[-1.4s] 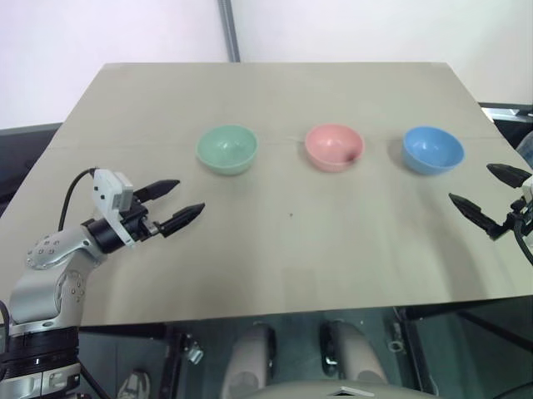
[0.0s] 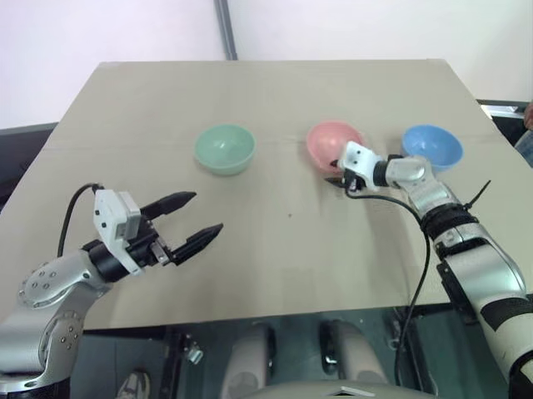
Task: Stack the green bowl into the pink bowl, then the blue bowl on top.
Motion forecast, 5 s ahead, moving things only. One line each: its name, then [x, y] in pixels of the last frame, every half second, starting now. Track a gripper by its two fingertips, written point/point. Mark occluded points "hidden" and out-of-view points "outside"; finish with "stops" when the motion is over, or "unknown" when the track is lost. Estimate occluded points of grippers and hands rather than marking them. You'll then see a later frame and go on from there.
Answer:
pink bowl: [334, 147] [307, 167] [271, 192] [265, 197] [265, 196] [265, 195] [262, 196] [259, 197] [255, 197] [260, 196] [265, 195]
green bowl: [227, 150] [227, 150] [227, 150] [232, 147] [241, 143] [251, 140] [257, 163] [257, 182] [255, 194] [260, 191] [265, 189]
blue bowl: [433, 150] [433, 150] [433, 150] [433, 150] [433, 150] [433, 150] [429, 149] [425, 148] [409, 136] [318, 146] [266, 171]
left gripper: [197, 194]/[223, 224] [181, 180]/[213, 209] [163, 162]/[200, 189] [183, 153]/[211, 178] [212, 161]/[229, 178] [241, 168]/[247, 179] [242, 177]/[250, 200] [239, 179]/[247, 215] [227, 179]/[239, 221] [188, 193]/[206, 226] [165, 194]/[188, 221]
right gripper: [330, 164]/[324, 179] [310, 178]/[308, 197] [286, 193]/[286, 225] [302, 186]/[298, 221] [330, 178]/[319, 211] [358, 170]/[341, 200] [381, 169]/[364, 191] [404, 166]/[390, 179] [401, 155]/[389, 163] [310, 163]/[304, 178] [278, 162]/[272, 194]

